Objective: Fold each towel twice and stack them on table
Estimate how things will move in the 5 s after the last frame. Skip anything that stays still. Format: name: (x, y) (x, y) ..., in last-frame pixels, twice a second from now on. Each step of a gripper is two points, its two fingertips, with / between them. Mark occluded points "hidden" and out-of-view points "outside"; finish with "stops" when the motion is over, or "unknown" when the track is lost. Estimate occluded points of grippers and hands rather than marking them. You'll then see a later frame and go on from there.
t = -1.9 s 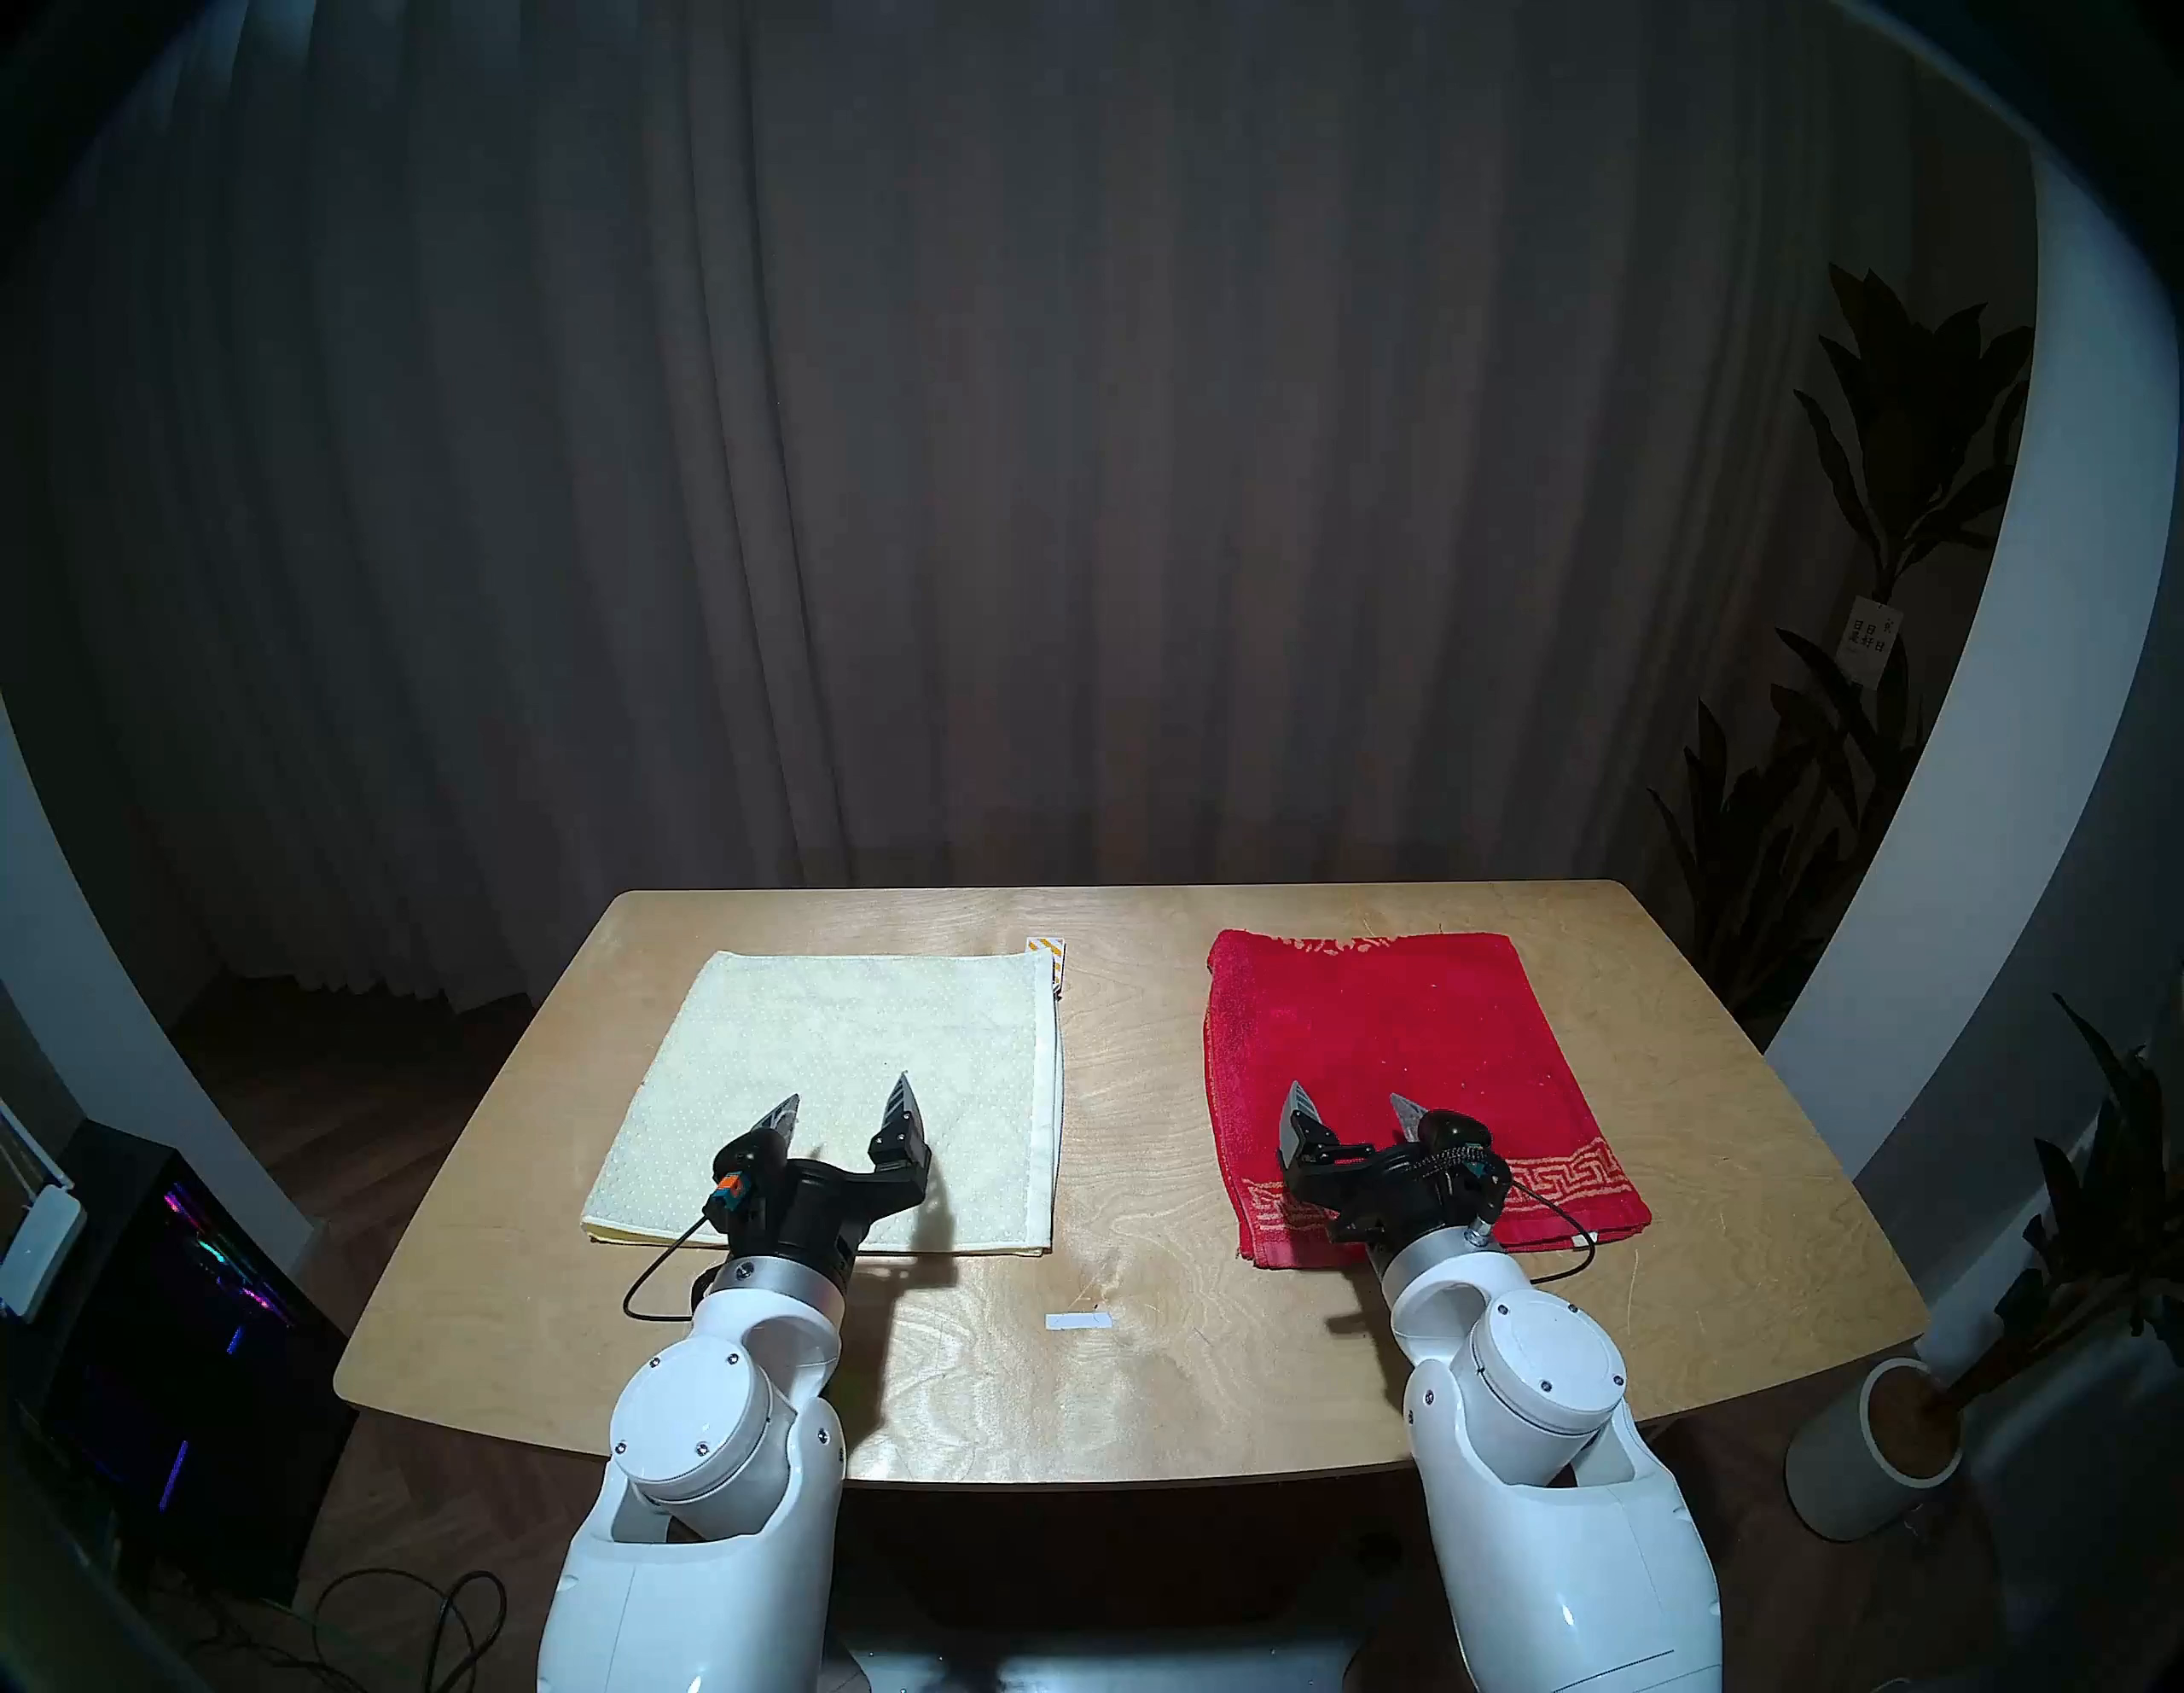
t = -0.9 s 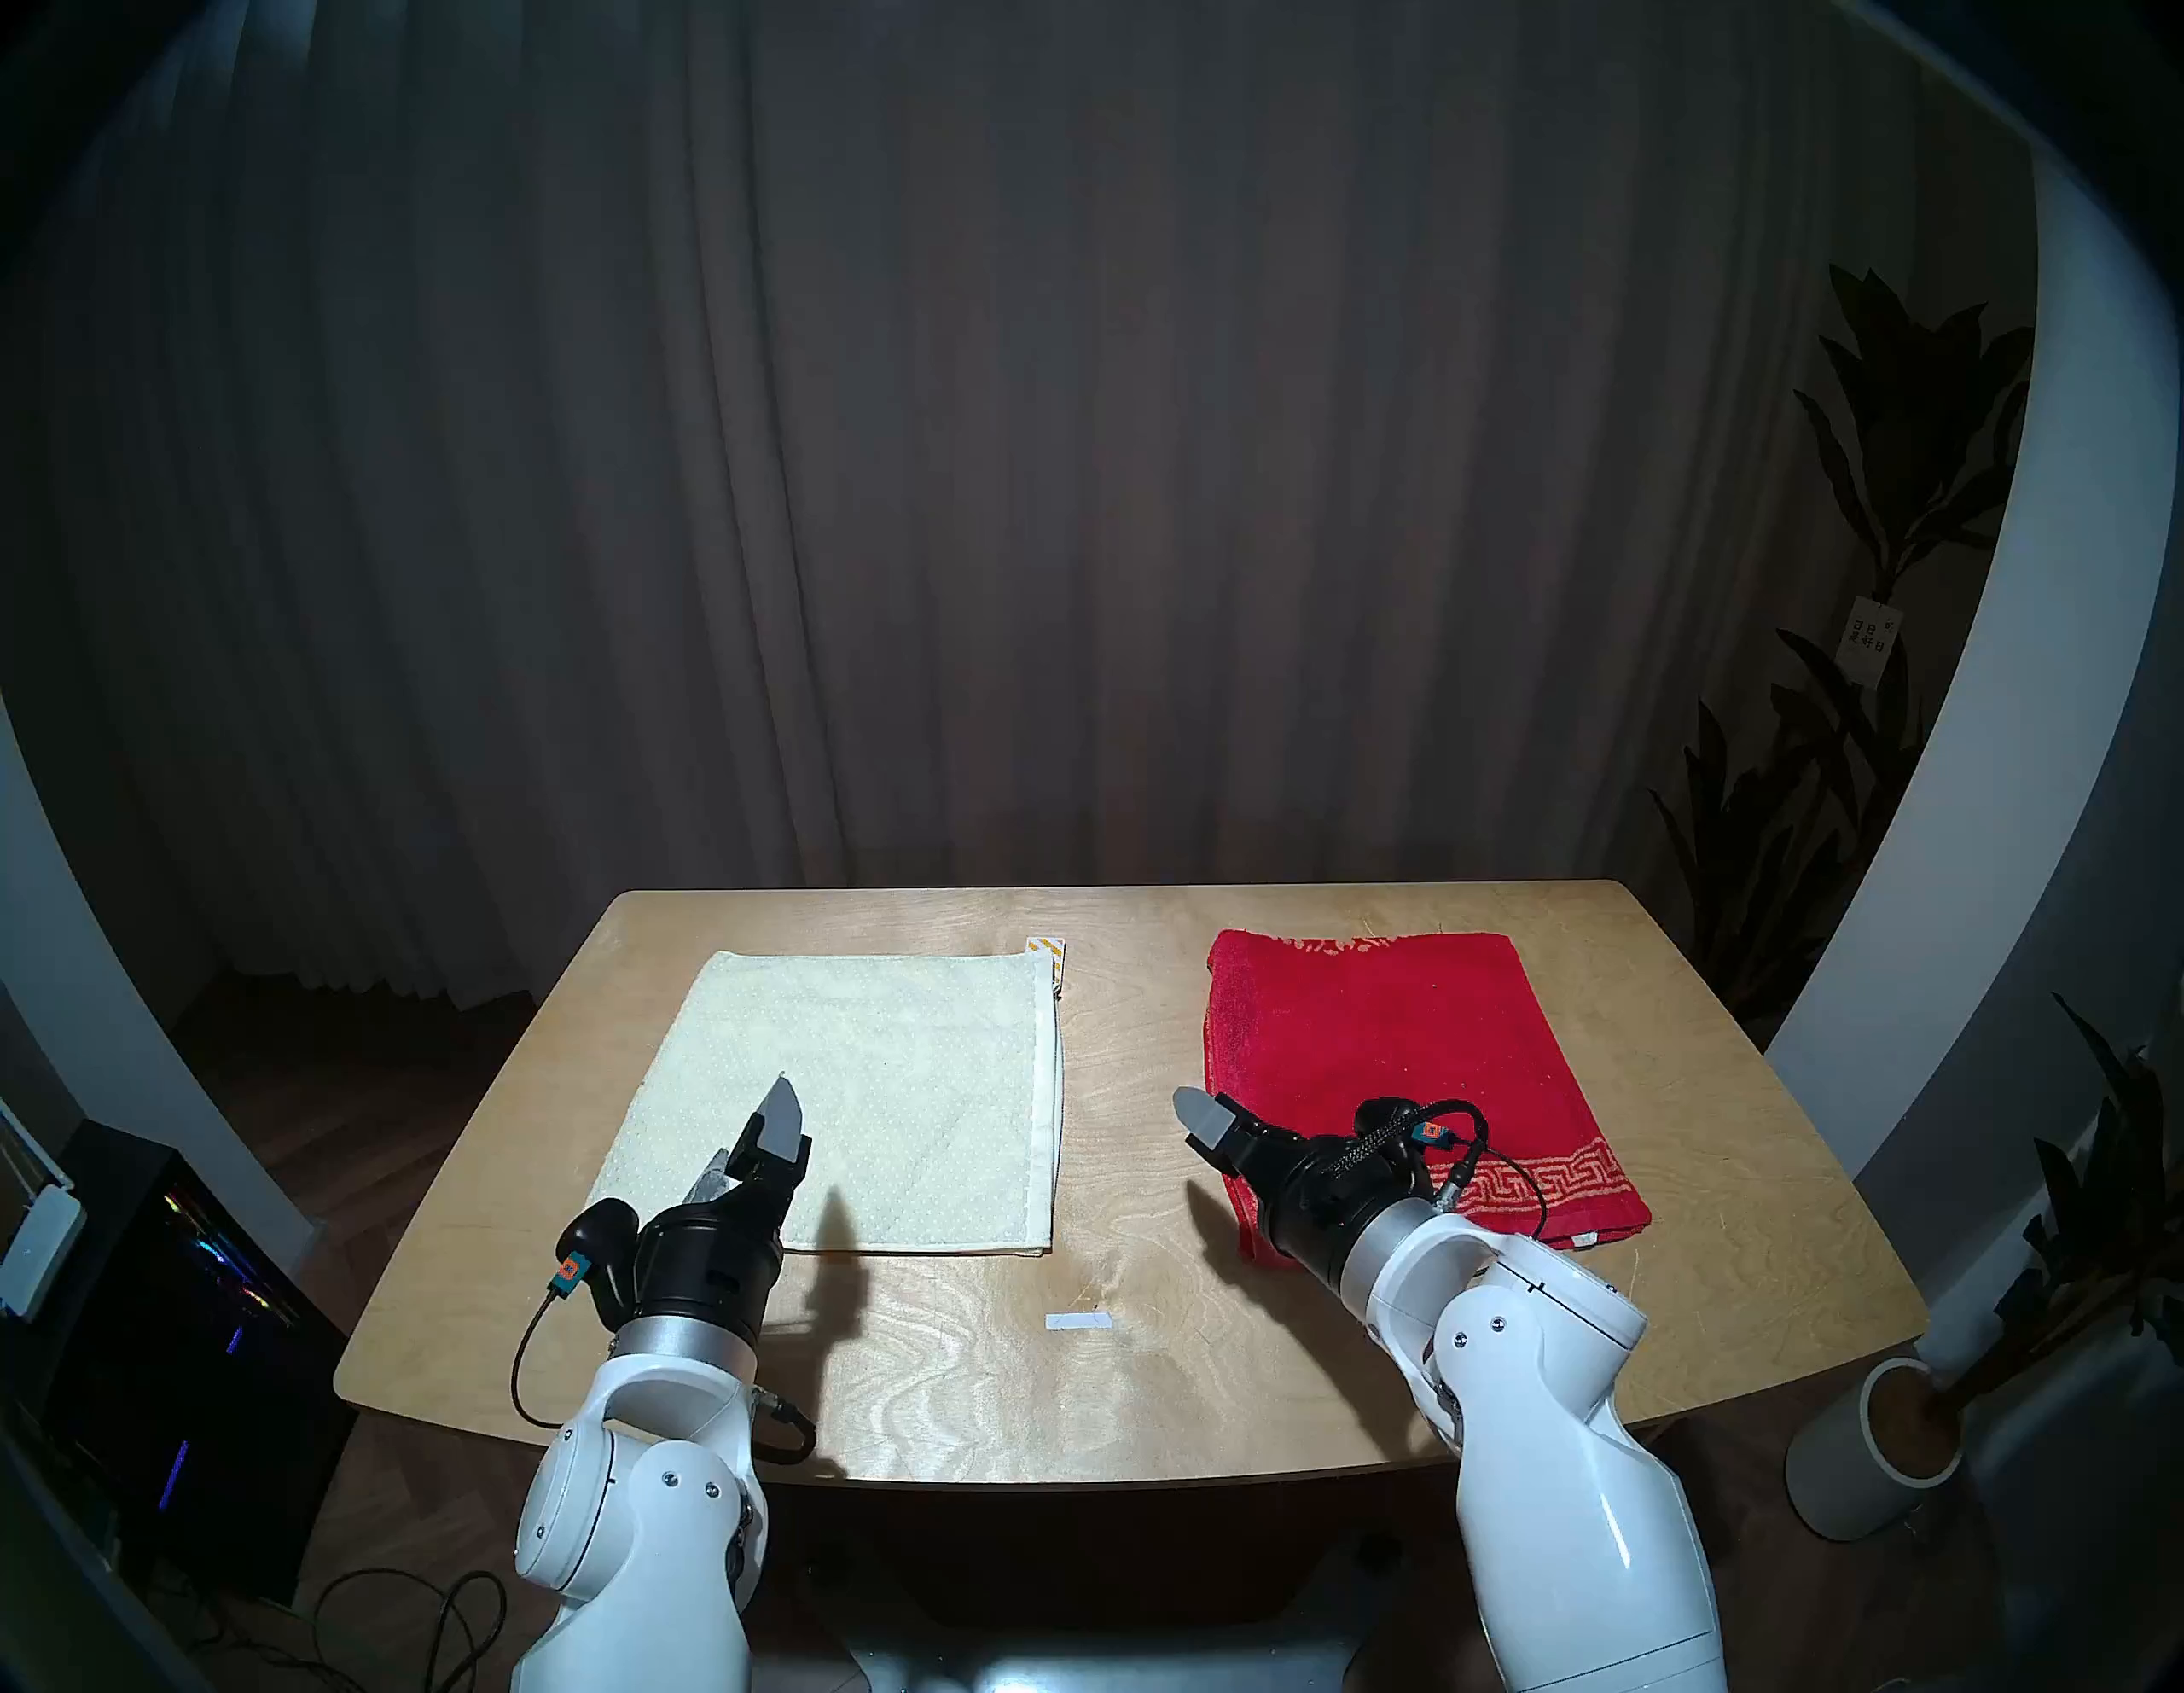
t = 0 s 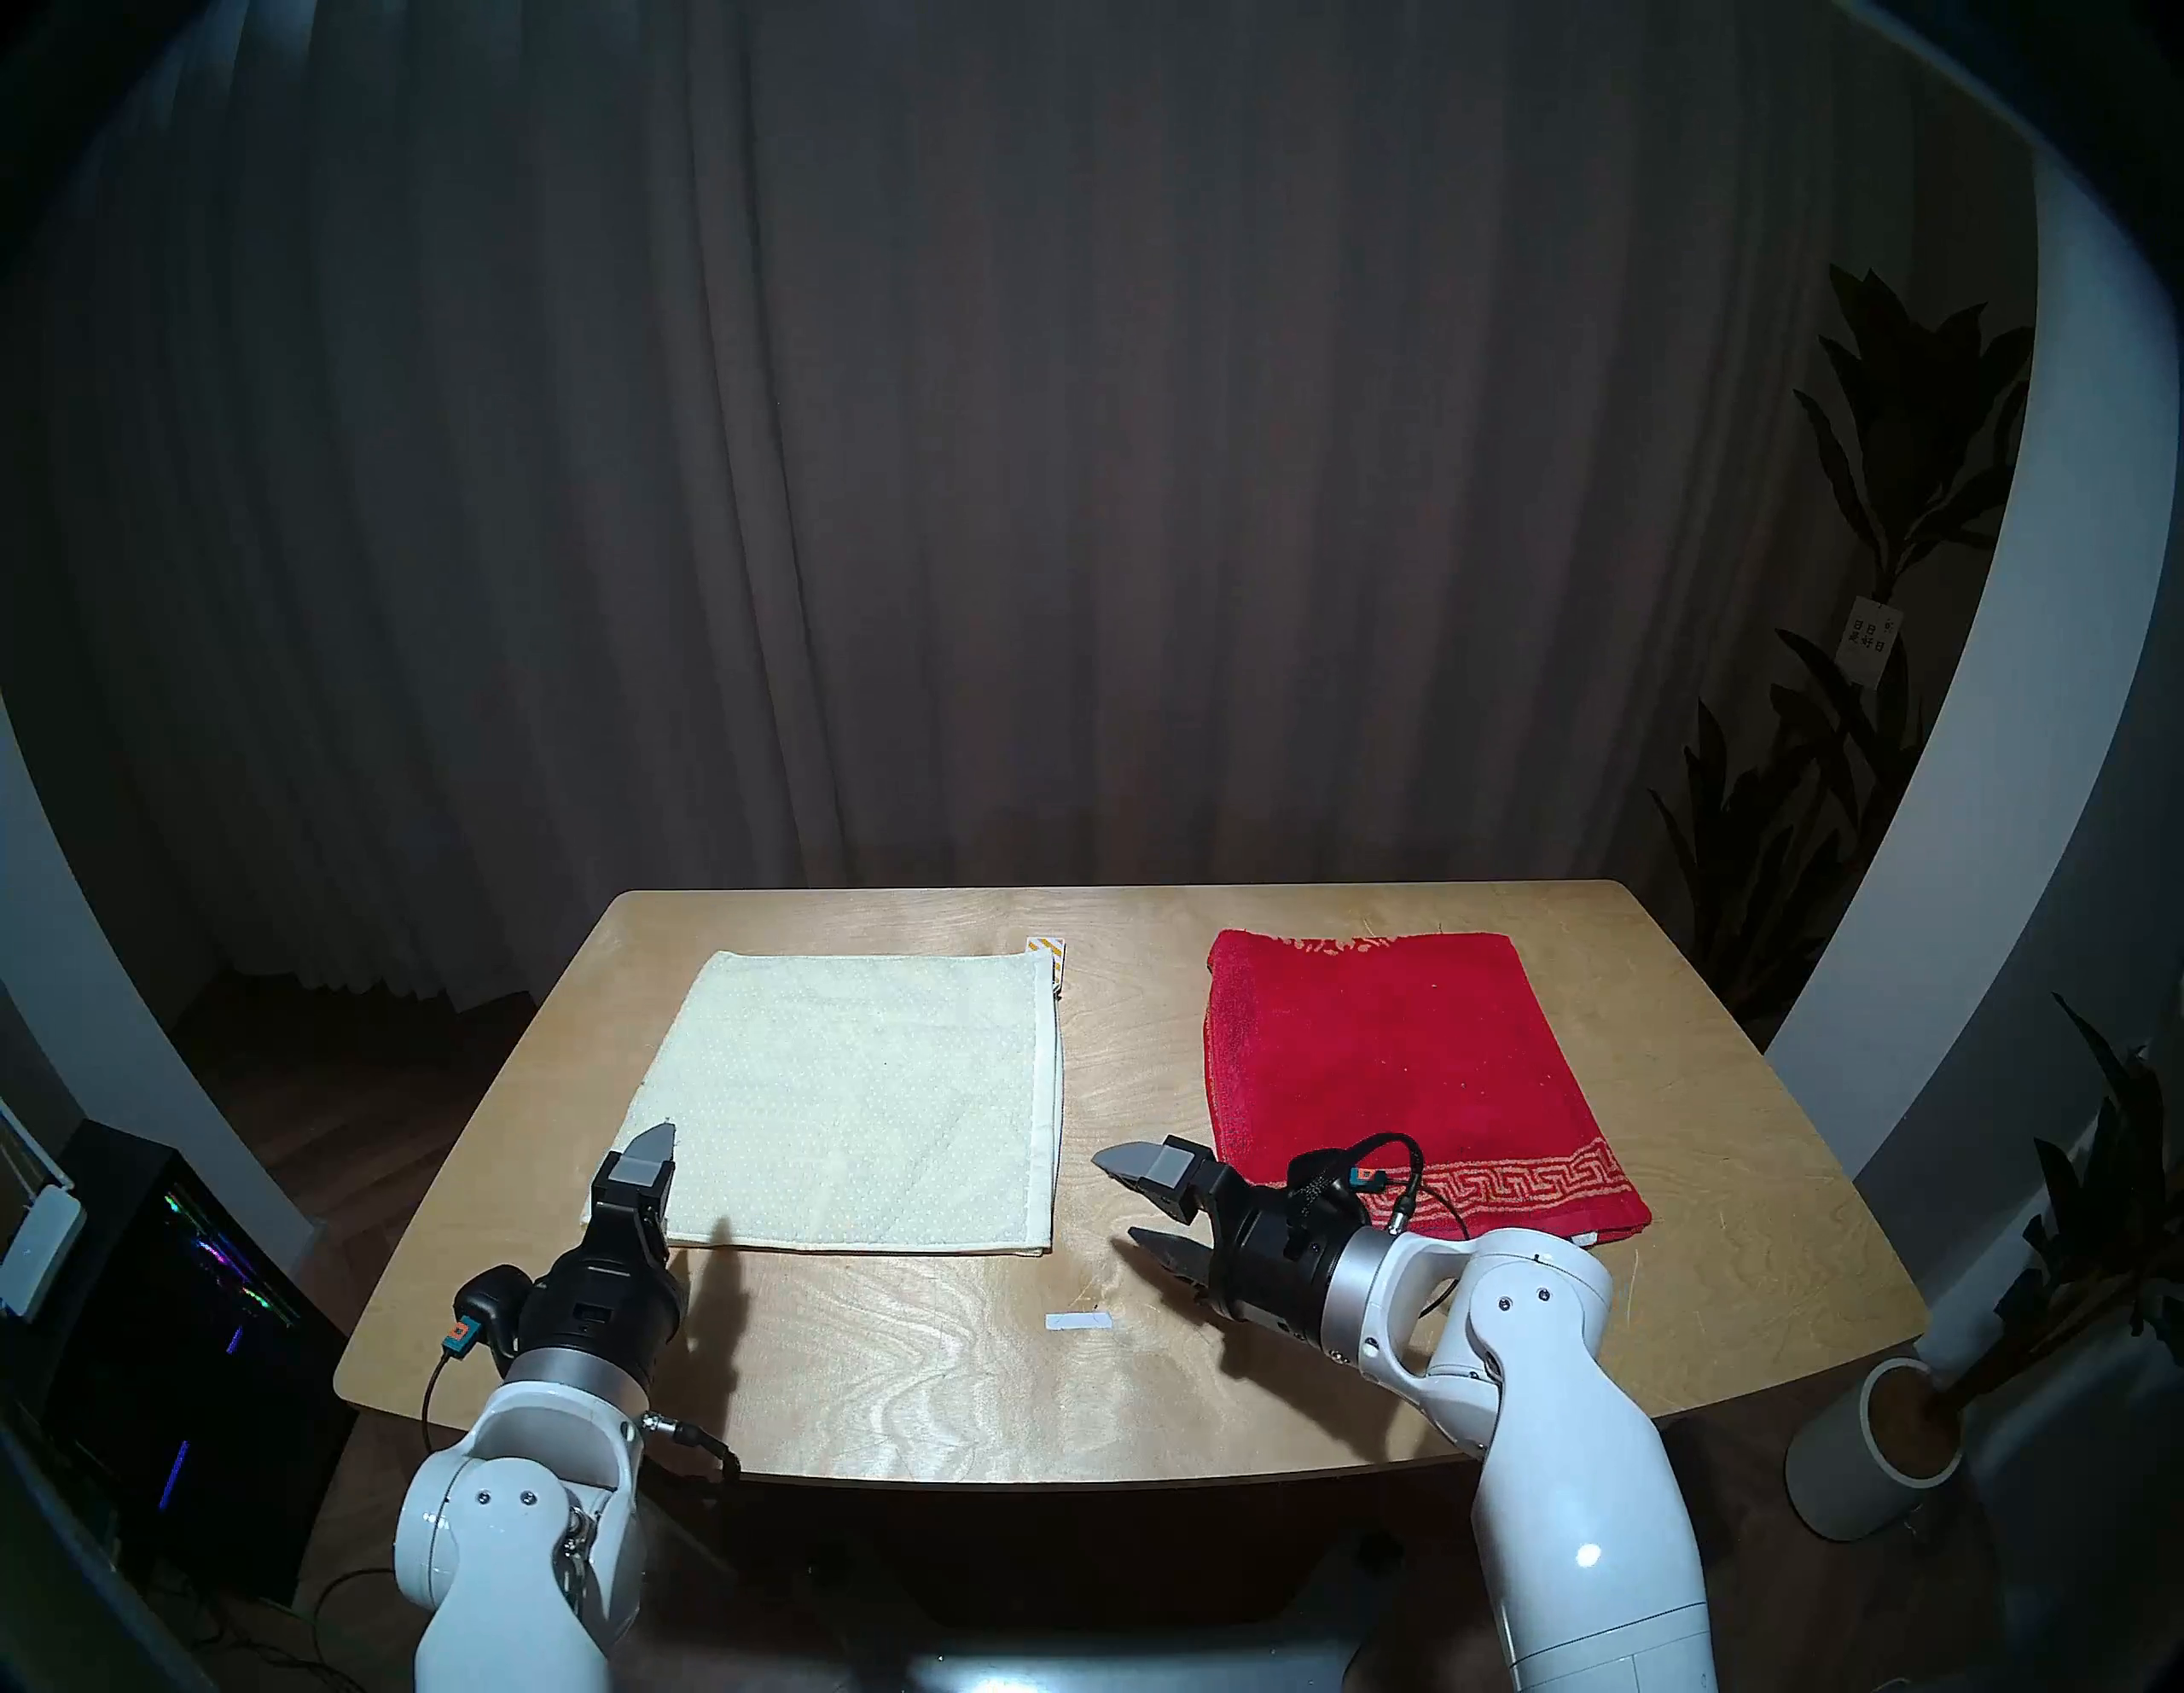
cream towel: (857, 1099) (857, 1099) (857, 1099) (857, 1099) (857, 1099) (857, 1099) (857, 1099) (857, 1096) (896, 1100) (946, 1106) (968, 1117)
robot's left gripper: (668, 1215)/(675, 1131) (671, 1231)/(683, 1145) (659, 1263)/(683, 1173) (660, 1262)/(683, 1170) (667, 1237)/(692, 1151) (666, 1228)/(690, 1147) (668, 1223)/(691, 1145) (679, 1226)/(697, 1168) (719, 1197)/(720, 1195) (807, 1200)/(808, 1197) (831, 1231)/(832, 1228)
robot's right gripper: (1130, 1229)/(1095, 1162) (1096, 1267)/(1053, 1193) (1073, 1280)/(1023, 1201) (1050, 1291)/(1000, 1200) (1018, 1292)/(966, 1203) (987, 1289)/(934, 1205) (967, 1260)/(945, 1224) (966, 1234)/(949, 1204) (1016, 1213)/(1014, 1210) (1114, 1231)/(1112, 1228) (1164, 1271)/(1163, 1268)

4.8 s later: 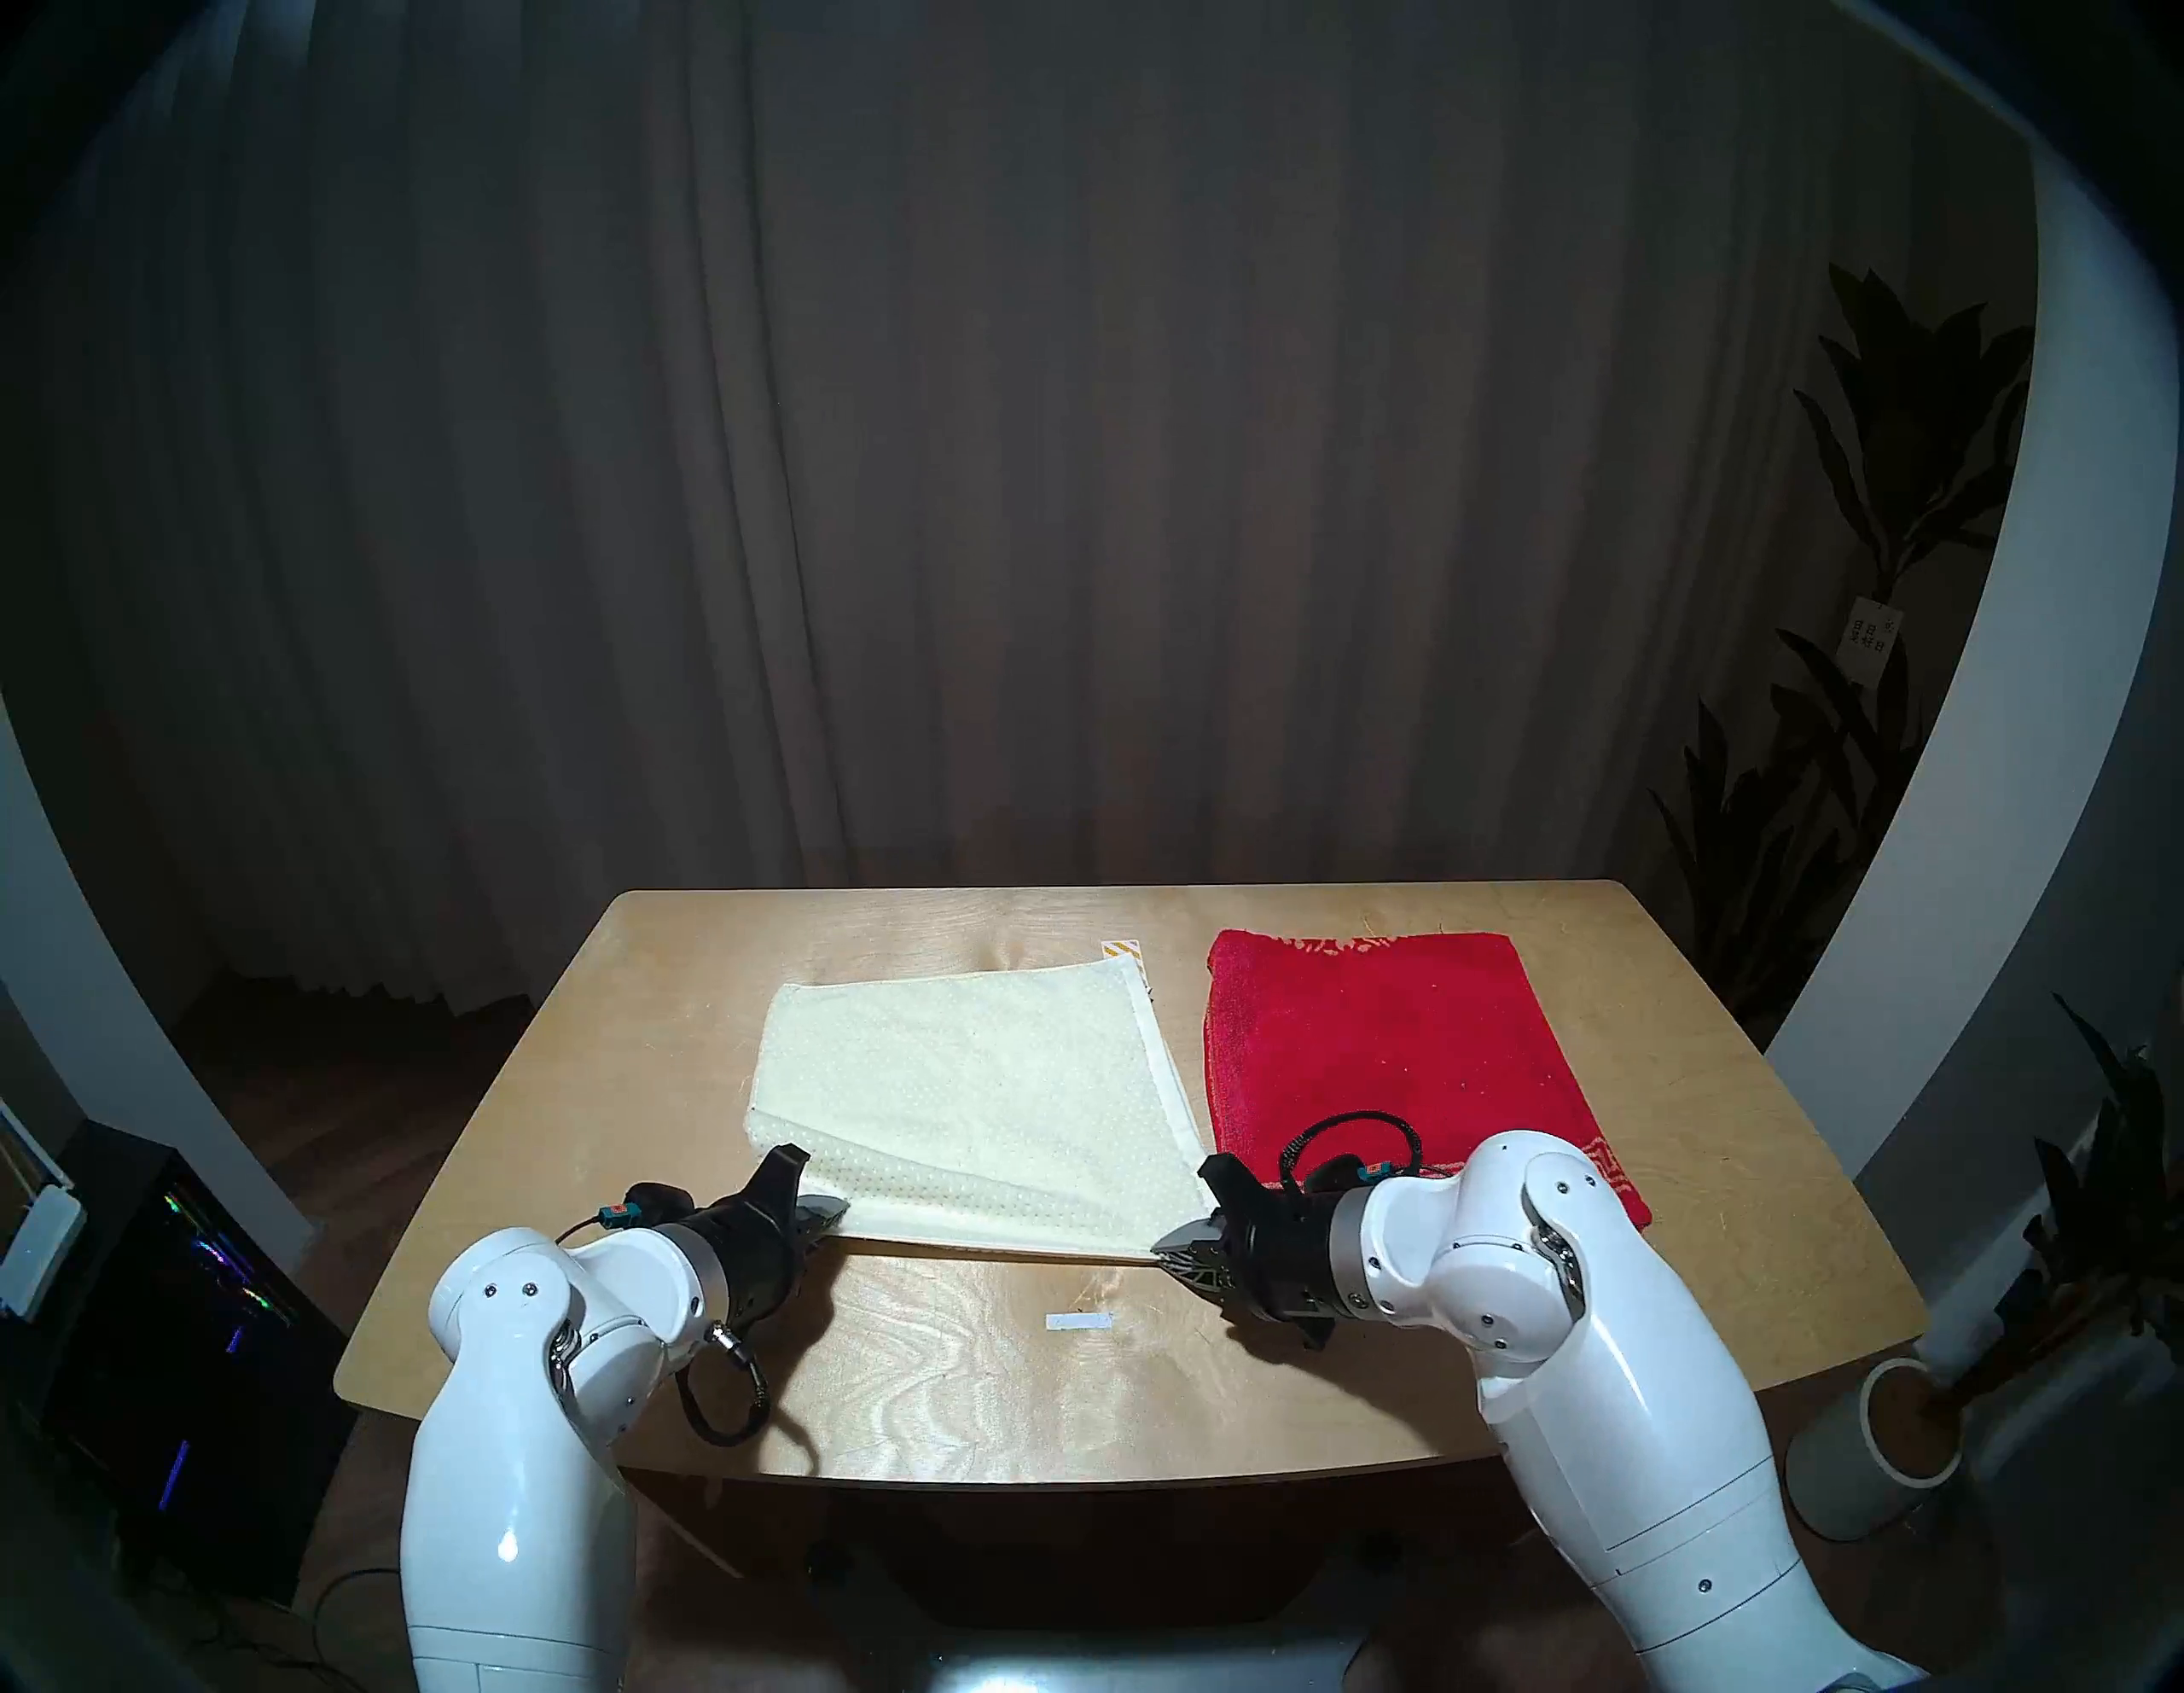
cream towel: (976, 1109) (957, 1128) (941, 1143) (935, 1143) (935, 1143) (935, 1143) (933, 1143) (936, 1145) (959, 1143) (979, 1122) (990, 1093)
robot's left gripper: (840, 1214)/(841, 1212) (785, 1258)/(787, 1255) (755, 1263)/(756, 1260) (754, 1246)/(756, 1243) (765, 1245)/(767, 1243) (762, 1245)/(763, 1242) (754, 1247)/(755, 1244) (752, 1250)/(753, 1247) (772, 1244)/(774, 1242) (804, 1193)/(806, 1190) (818, 1124)/(820, 1122)
robot's right gripper: (1157, 1257)/(1156, 1254) (1138, 1280)/(1136, 1278) (1140, 1249)/(1138, 1246) (1132, 1276)/(1130, 1274) (1153, 1282)/(1111, 1212) (1126, 1257)/(1079, 1194) (1101, 1255)/(1052, 1198) (1076, 1244)/(1074, 1242) (1116, 1240)/(1114, 1237) (1149, 1179)/(1147, 1176) (1146, 1117)/(1145, 1114)

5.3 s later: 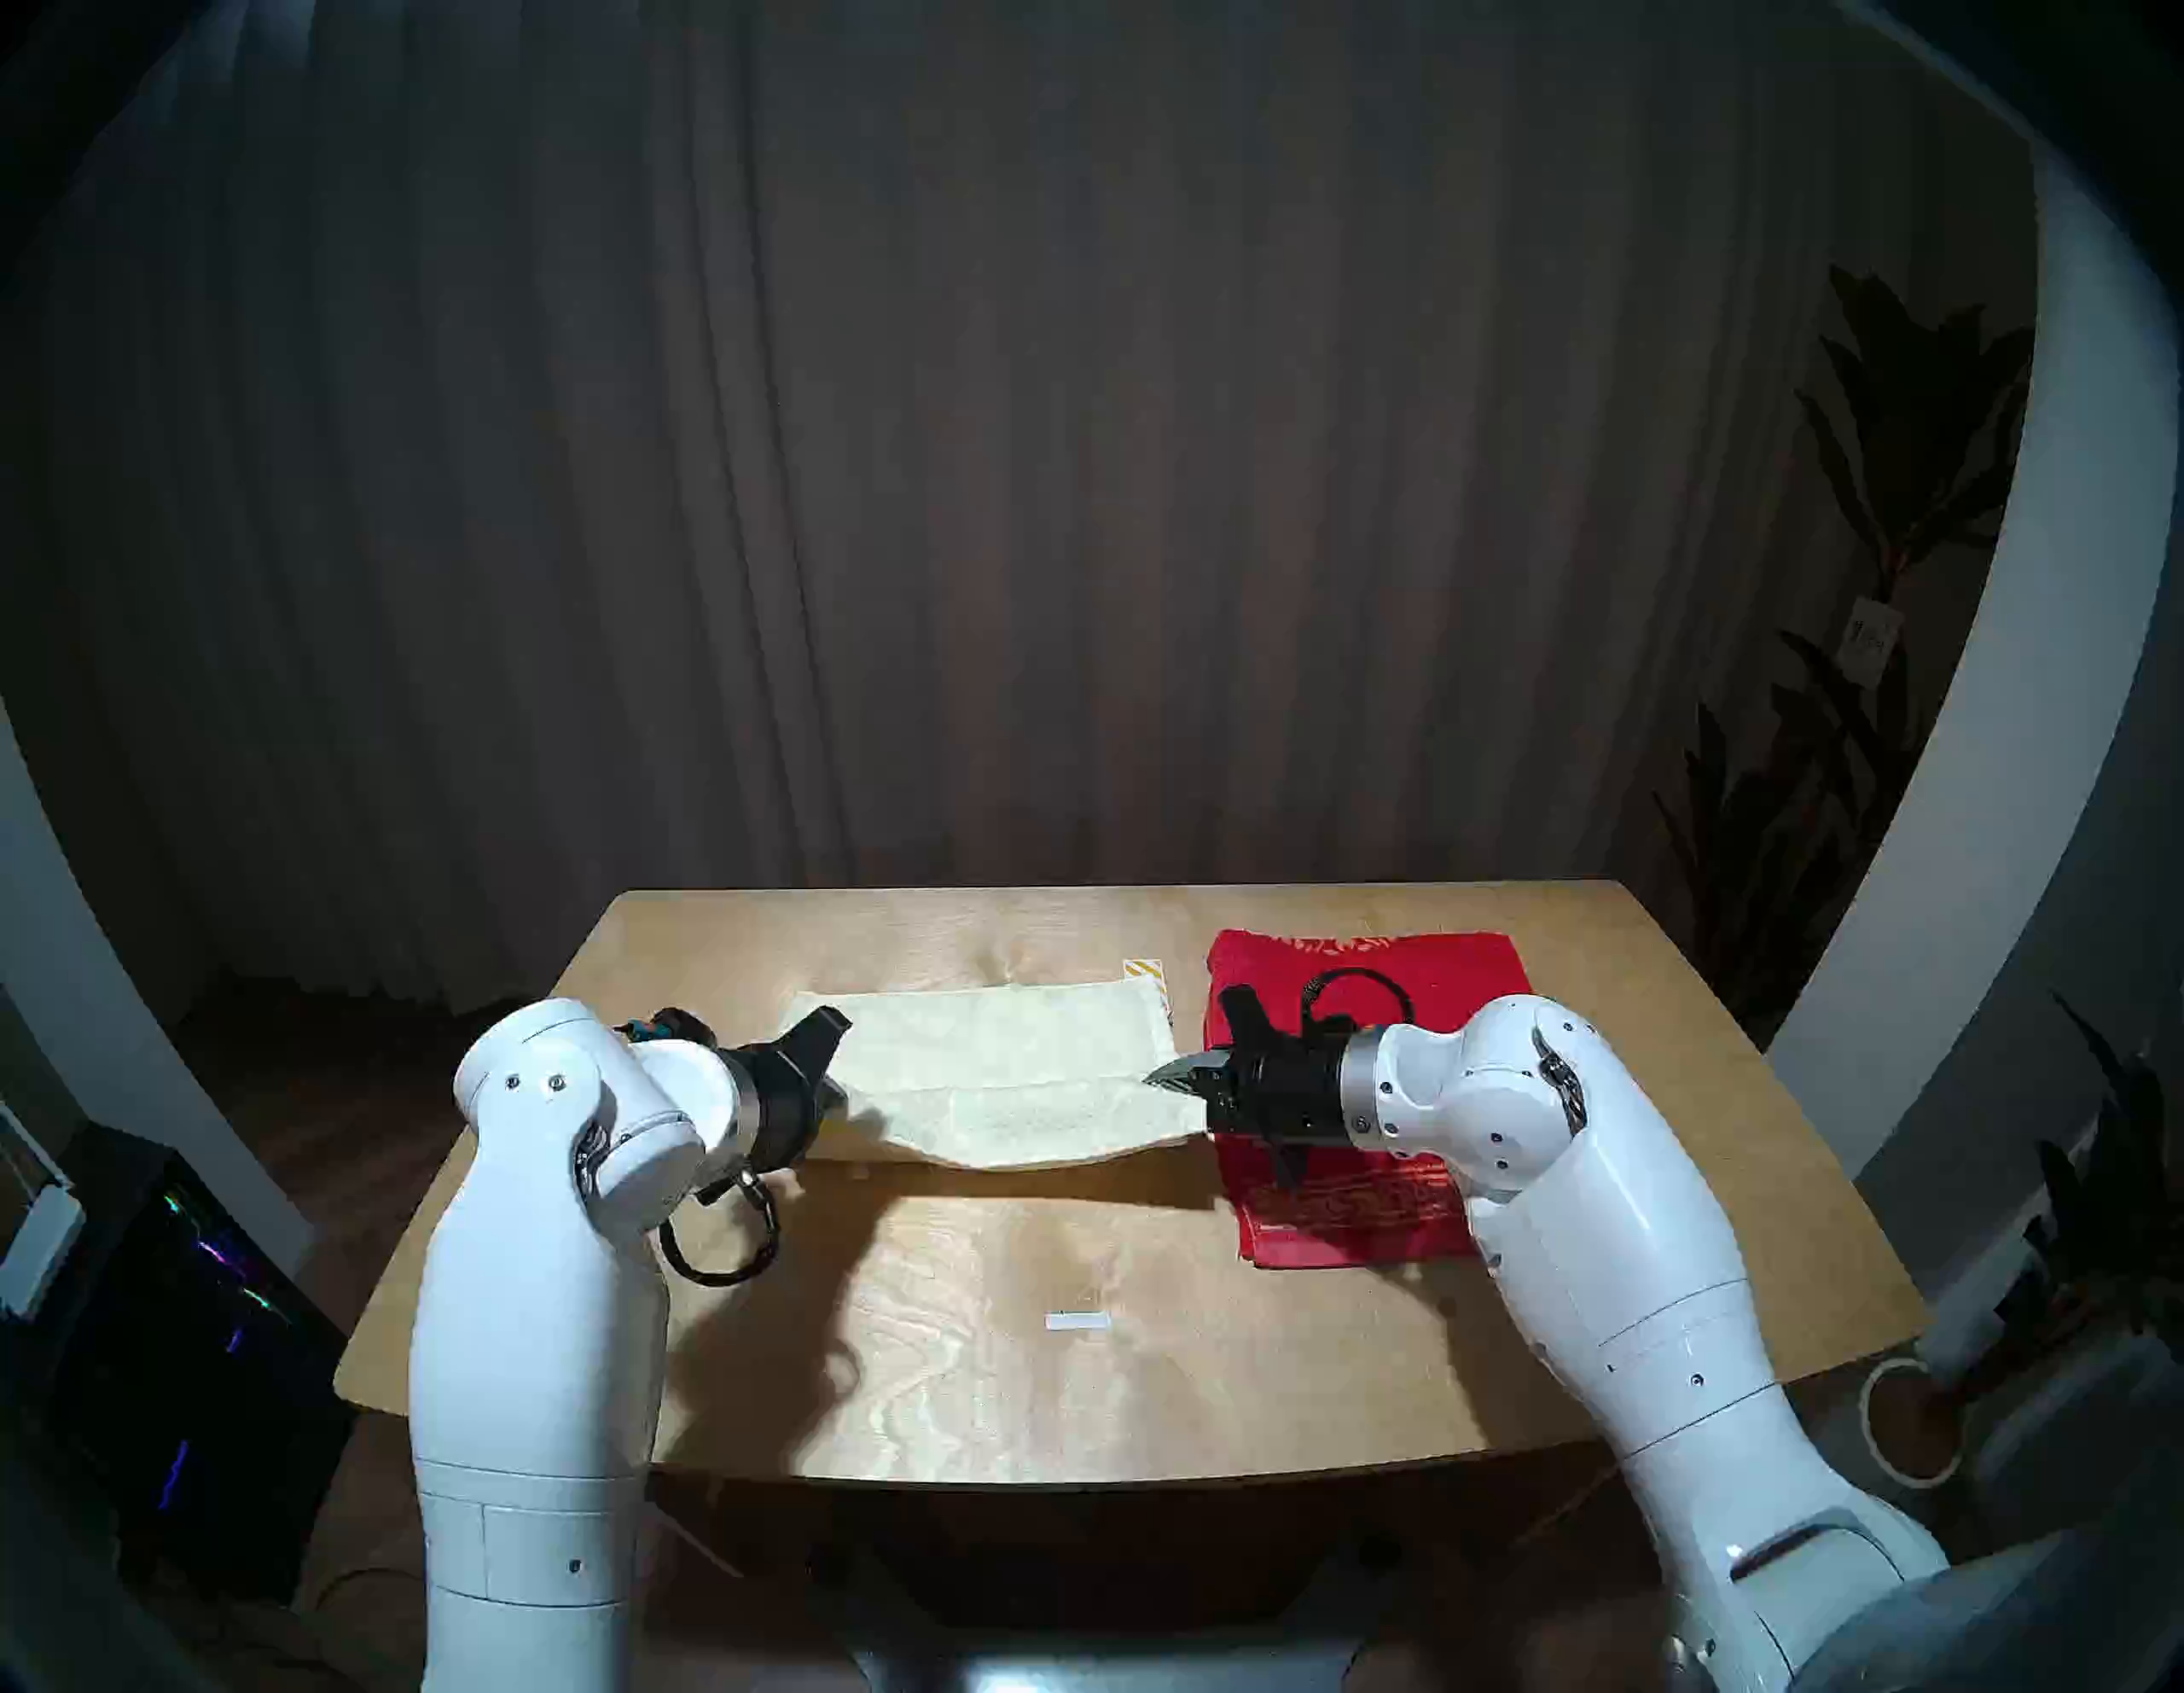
robot's left gripper: (837, 1099)/(839, 1096) (836, 1064)/(838, 1061) (846, 1042)/(848, 1039) (840, 1031)/(842, 1029) (844, 1024)/(846, 1022) (839, 1002)/(841, 1000) (799, 1011)/(863, 948) (812, 996)/(873, 934) (815, 982)/(875, 922) (823, 941)/(883, 881) (829, 1001)/(887, 938)
robot's right gripper: (1143, 1087)/(1142, 1084) (1130, 1052)/(1129, 1049) (1108, 1026)/(1107, 1023) (1120, 1011)/(1119, 1008) (1118, 1000)/(1117, 997) (1107, 972)/(1107, 969) (1109, 1000)/(1100, 916) (1101, 975)/(1092, 892) (1108, 953)/(1100, 871) (1124, 939)/(1106, 859) (1147, 955)/(1121, 879)

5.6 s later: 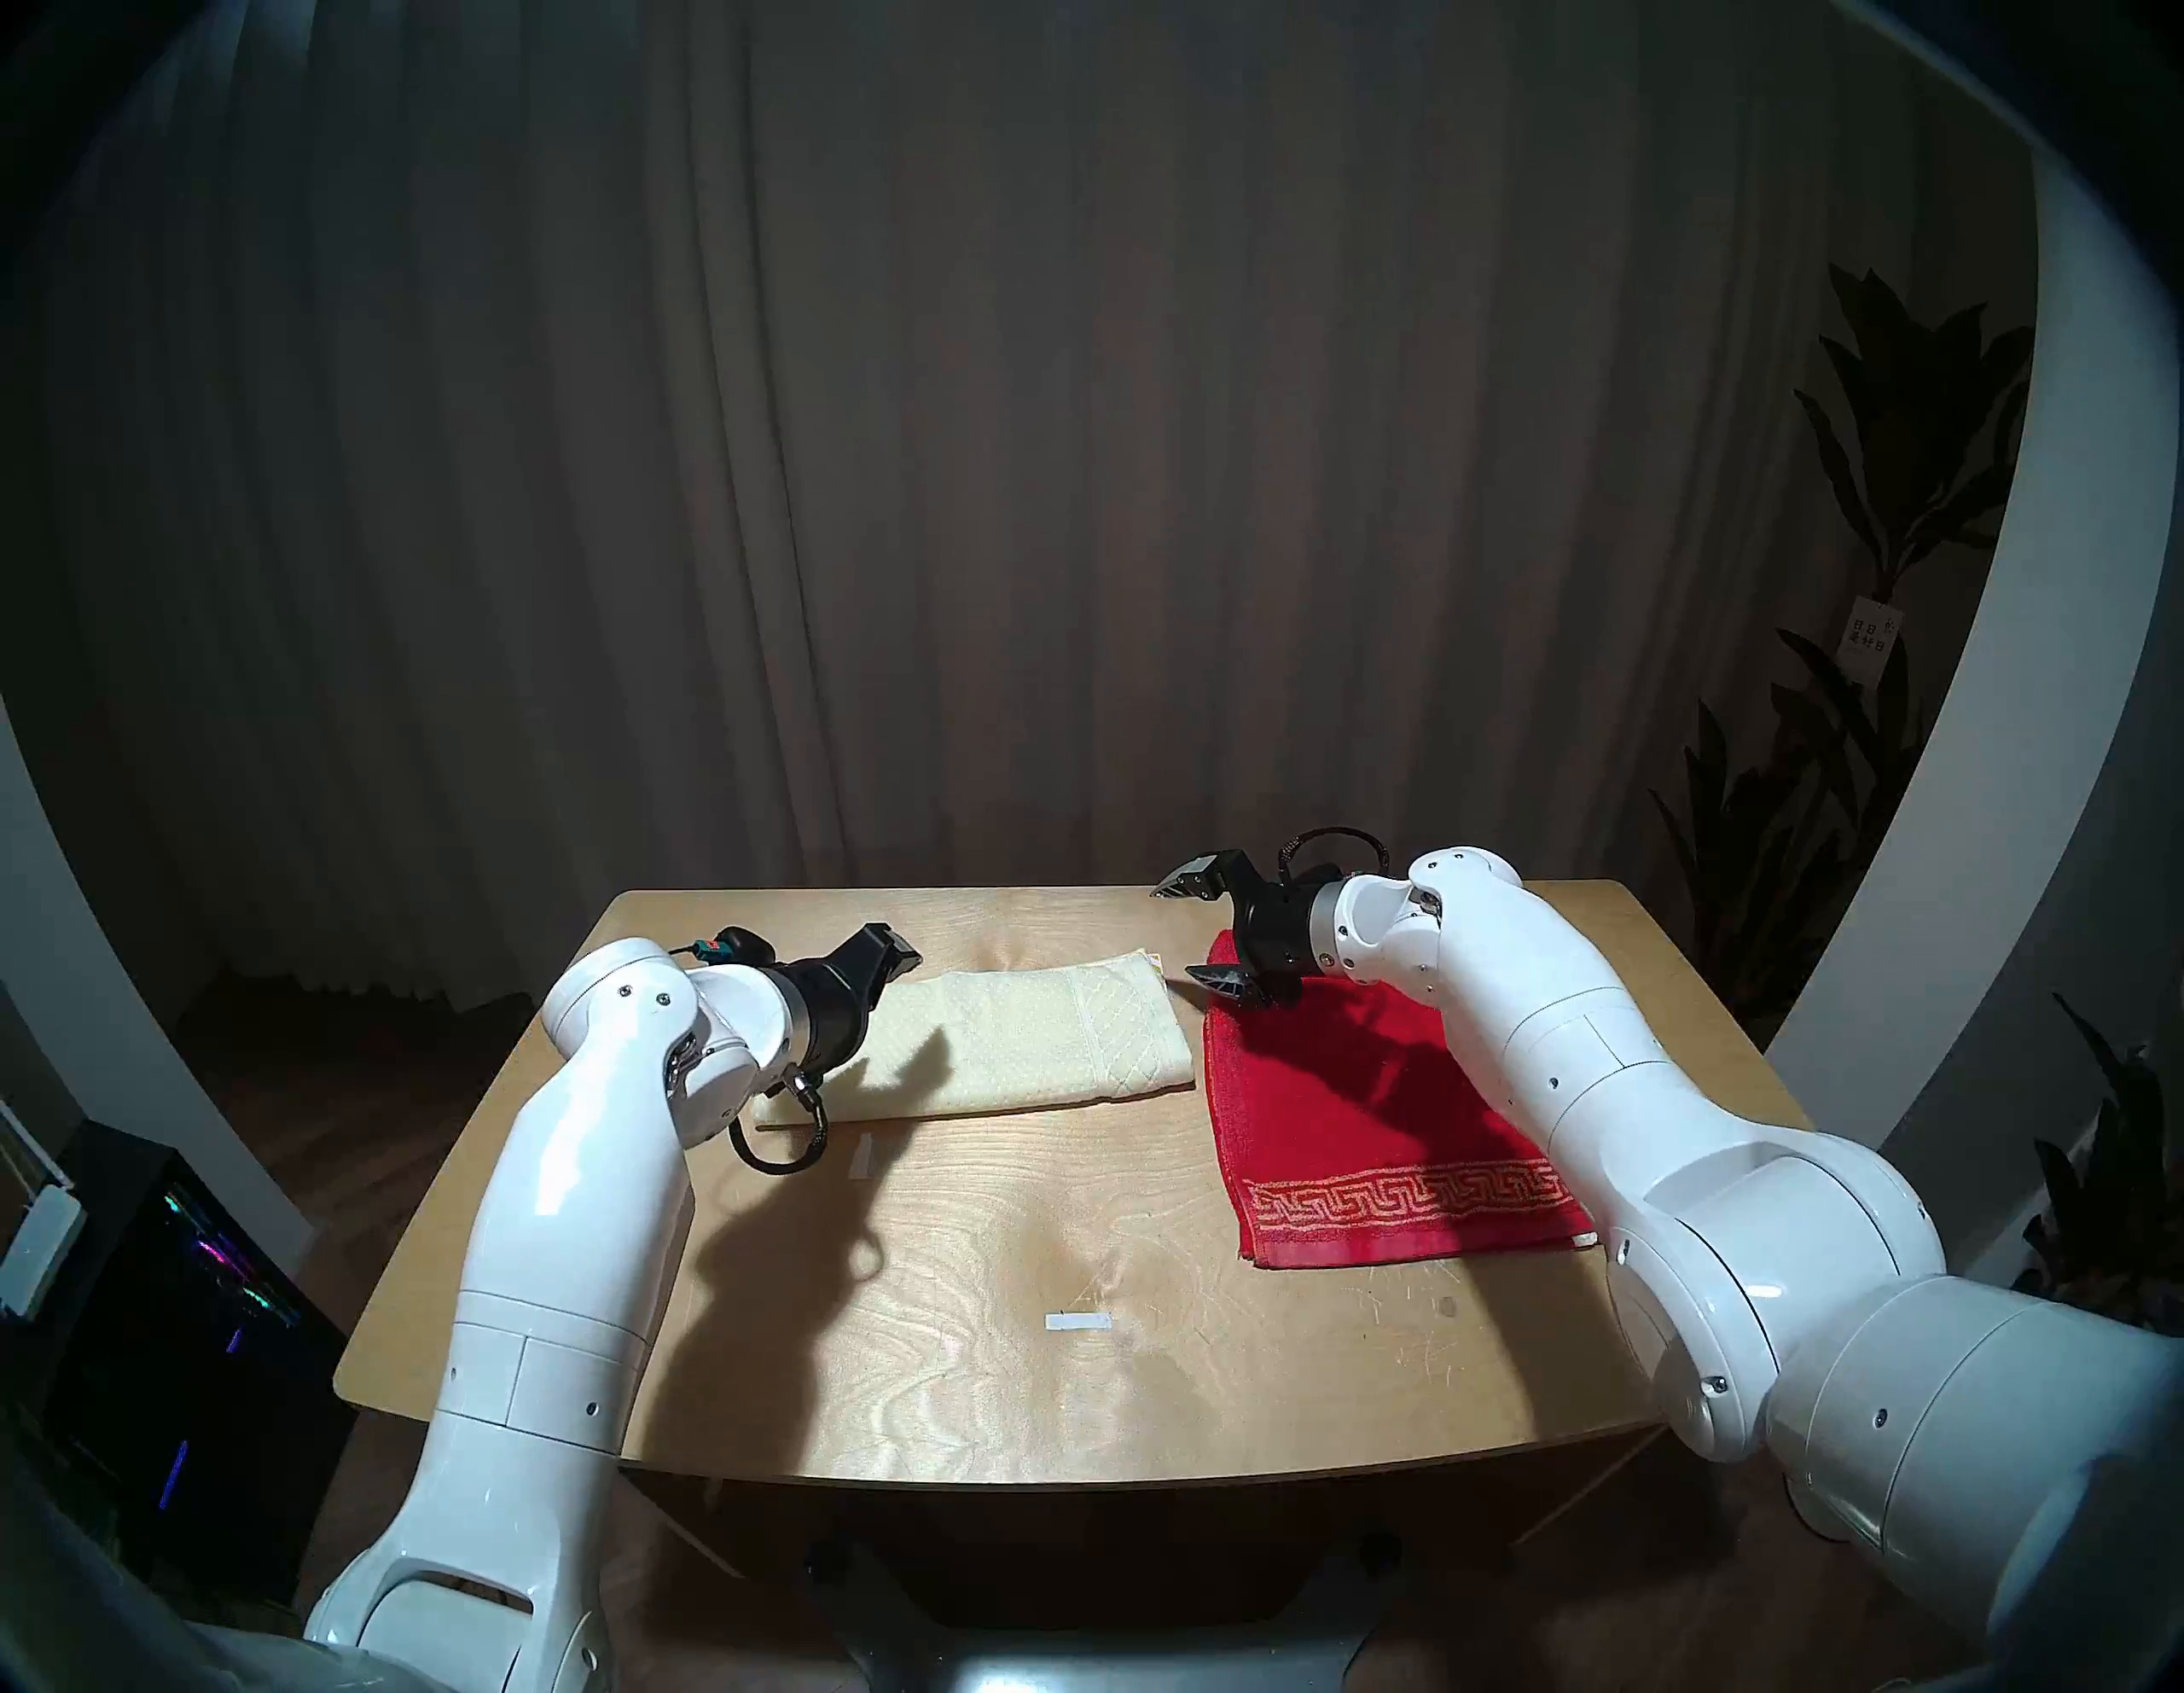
robot's left gripper: (863, 1032)/(917, 965) (879, 1049)/(931, 978) (844, 1097)/(892, 1020) (801, 1157)/(843, 1073) (768, 1153)/(801, 1064) (773, 1158)/(799, 1068) (780, 1145)/(803, 1058) (789, 1121)/(821, 1039) (783, 1094)/(820, 1017) (805, 1089)/(831, 1041) (786, 1019)/(787, 1017)
robot's right gripper: (1183, 965)/(1150, 894) (1197, 975)/(1157, 911) (1197, 973)/(1150, 914) (1178, 940)/(1127, 888) (1167, 908)/(1111, 867) (1174, 866)/(1115, 838) (1194, 835)/(1132, 822) (1261, 823)/(1196, 808) (1283, 822)/(1216, 802) stops

